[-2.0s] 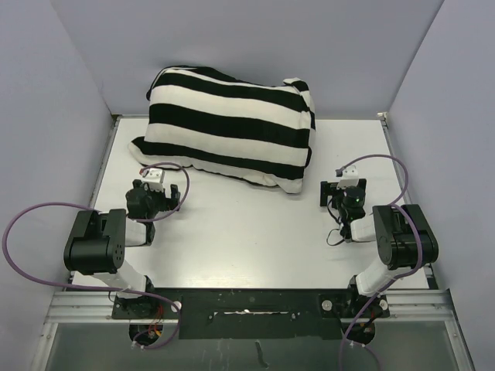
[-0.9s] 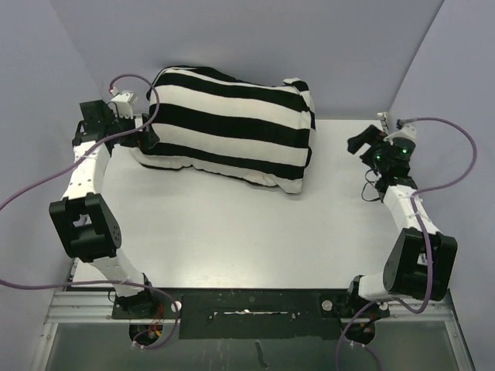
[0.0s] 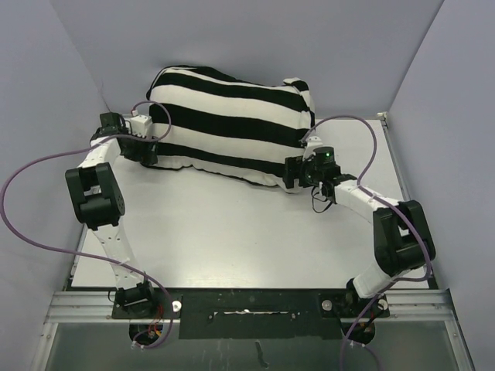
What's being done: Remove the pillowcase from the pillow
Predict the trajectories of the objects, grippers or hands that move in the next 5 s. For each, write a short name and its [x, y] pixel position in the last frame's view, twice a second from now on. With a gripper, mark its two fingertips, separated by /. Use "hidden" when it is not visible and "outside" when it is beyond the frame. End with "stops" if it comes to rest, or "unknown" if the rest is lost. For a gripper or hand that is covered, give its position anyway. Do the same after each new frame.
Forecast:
black and white striped pillowcase: [229, 127] [228, 127] [227, 129] [226, 137] [230, 140] [234, 147] [234, 147] [234, 145] [248, 148] [254, 141] [259, 133]
white pillow: [230, 129] [230, 130] [228, 131] [229, 140] [234, 144] [237, 149] [237, 149] [244, 154] [259, 162] [265, 152] [270, 140]
robot's left gripper: [138, 154]/[158, 161] [153, 158]/[154, 159] [143, 153]/[144, 153] [122, 120]/[123, 120] [131, 153]/[151, 160] [146, 174]/[159, 180] [160, 174]/[160, 174] [148, 123]/[149, 123] [131, 81]/[133, 82] [209, 138]/[219, 166] [212, 108]/[220, 135]
robot's right gripper: [283, 180]/[305, 175] [283, 183]/[286, 182] [274, 181]/[275, 180] [278, 165]/[280, 165] [308, 168]/[328, 168] [285, 185]/[305, 182] [287, 190]/[288, 190] [289, 160]/[291, 159] [288, 152]/[289, 151] [305, 94]/[306, 94] [323, 117]/[324, 118]

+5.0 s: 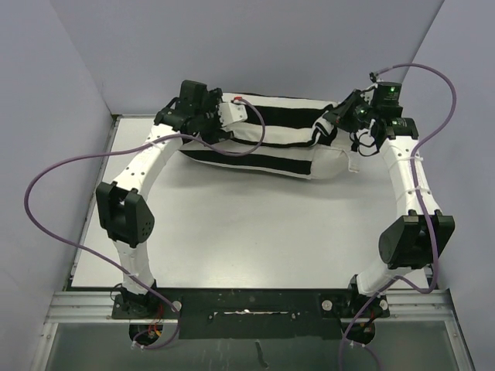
black and white striped pillowcase: [259, 133] [259, 134] [244, 144] [230, 161] [217, 177] [209, 189] [204, 189] [186, 166] [175, 165] stops
white pillow: [270, 140] [270, 141] [262, 151] [249, 163] [236, 174] [222, 184] [217, 183] [205, 157] [192, 154] [193, 156] [193, 150]
robot's left gripper: [212, 108]/[220, 135] [220, 123]/[220, 124] [213, 90]/[213, 91] [192, 108]/[205, 128] [247, 89]/[259, 120] [262, 140]/[273, 164] [264, 135]/[277, 154] [230, 102]/[231, 103] [198, 94]/[199, 95] [198, 98]/[199, 99] [198, 99]/[198, 100]
robot's right gripper: [323, 117]/[324, 118] [325, 117]/[326, 118] [344, 110]/[345, 111] [328, 116]/[329, 117] [280, 106]/[281, 106] [270, 111]/[271, 112] [265, 117]/[266, 117] [280, 105]/[297, 102] [301, 132]/[317, 124] [272, 129]/[285, 115] [258, 116]/[262, 112]

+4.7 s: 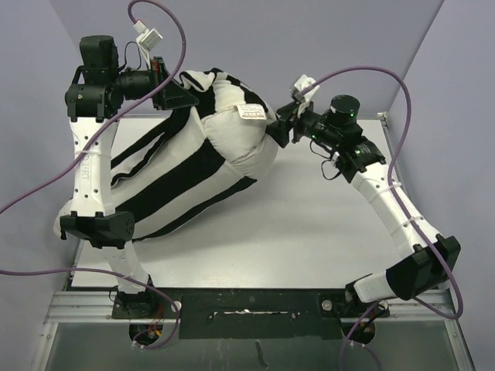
black and white striped pillowcase: [173, 166] [174, 160] [199, 144] [220, 139] [206, 137] [202, 136] [200, 136] [200, 138] [202, 139] [208, 140] [215, 141]
white pillow: [193, 156] [193, 146] [215, 125] [222, 128] [204, 125] [200, 132] [199, 137] [199, 140] [200, 141] [203, 143] [208, 145]
robot's left gripper: [199, 99]/[199, 100] [192, 95]/[192, 95] [187, 67]/[187, 68] [164, 72]/[181, 86] [101, 68]/[142, 99] [151, 61]/[176, 95] [162, 73]/[183, 110] [159, 76]/[176, 110] [177, 83]/[190, 106] [192, 91]/[194, 93] [201, 100]/[203, 102]
robot's right gripper: [262, 127]/[274, 113] [259, 104]/[260, 103] [279, 58]/[280, 57] [242, 71]/[243, 70] [203, 69]/[204, 68] [184, 88]/[185, 88] [174, 109]/[174, 108] [183, 121]/[183, 120] [184, 122]/[185, 121] [195, 129]/[199, 120] [191, 161]/[207, 135]

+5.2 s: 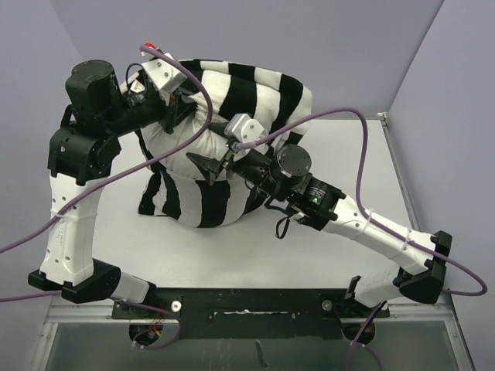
black and white striped pillowcase: [218, 141] [214, 141] [214, 143] [215, 145] [216, 148] [218, 152] [216, 152] [215, 153] [214, 156] [212, 158] [213, 161]
white pillow: [210, 146] [208, 145] [208, 148] [209, 149] [210, 153] [212, 159] [211, 161] [212, 161] [211, 164] [209, 168] [208, 170]
robot's left gripper: [202, 101]/[203, 102] [195, 101]/[196, 103] [197, 98]/[200, 102] [182, 75]/[193, 86] [197, 85]/[201, 88] [219, 114]/[220, 115] [225, 119]/[226, 120] [225, 120]/[225, 121] [224, 120]/[225, 121] [217, 120]/[218, 121] [206, 121]/[207, 121]
robot's right gripper: [187, 151]/[207, 126] [192, 133]/[193, 132] [195, 137]/[196, 136] [187, 152]/[188, 150] [203, 168]/[204, 166] [215, 194]/[222, 170] [217, 183]/[223, 150] [219, 159]/[225, 121] [216, 160]/[221, 131] [202, 161]/[203, 158] [204, 182]/[205, 180]

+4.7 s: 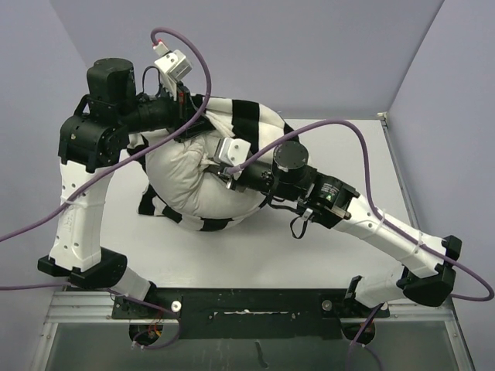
black and white striped pillowcase: [211, 160] [214, 161] [217, 162] [214, 161] [210, 160] [208, 160] [199, 161] [197, 162] [200, 159] [204, 155] [210, 152]
white pillow: [208, 169] [207, 171] [206, 172] [208, 167] [213, 161] [208, 160] [202, 156] [199, 156] [201, 156] [205, 153] [207, 151]
robot's left gripper: [215, 123]/[216, 124] [205, 120]/[206, 120] [220, 128]/[221, 128] [217, 109]/[217, 110] [208, 105]/[208, 106] [206, 106]/[206, 107] [171, 74]/[194, 105] [200, 122]/[213, 162] [210, 138]/[216, 155] [216, 145]/[217, 147] [215, 150]/[215, 152]
robot's right gripper: [202, 168]/[203, 166] [214, 193]/[215, 190] [210, 198]/[212, 191] [235, 155]/[250, 126] [268, 121]/[277, 96] [216, 127]/[227, 109] [220, 104]/[222, 102] [200, 110]/[202, 109] [200, 111]/[202, 110] [225, 112]/[233, 107] [234, 115]/[238, 112]

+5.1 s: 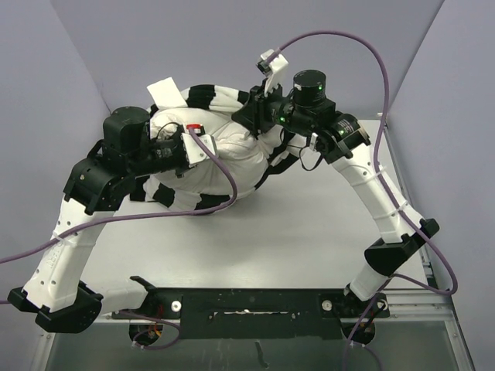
black and white striped pillowcase: [210, 151] [223, 149] [233, 146] [234, 142] [235, 138] [231, 139] [223, 141] [203, 139] [201, 135] [212, 126] [208, 126]
white pillow: [207, 151] [214, 145] [221, 140] [225, 137] [223, 128] [227, 118] [223, 107] [230, 127] [246, 151] [247, 168] [237, 170]
robot's left gripper: [214, 151]/[215, 152] [209, 153]/[210, 154] [206, 154]/[207, 155] [198, 149]/[199, 151] [194, 125]/[195, 126] [206, 104]/[206, 105] [203, 98]/[204, 100] [237, 115]/[237, 116] [265, 156]/[266, 157] [270, 184]/[270, 185] [234, 144]/[244, 168]
robot's right gripper: [235, 116]/[238, 113] [267, 111]/[271, 108] [278, 113]/[287, 108] [289, 134]/[297, 131] [291, 137]/[313, 130] [261, 152]/[282, 125] [244, 135]/[249, 130] [272, 143]/[274, 141] [275, 174]/[296, 153] [271, 162]/[291, 142] [268, 165]/[270, 163]

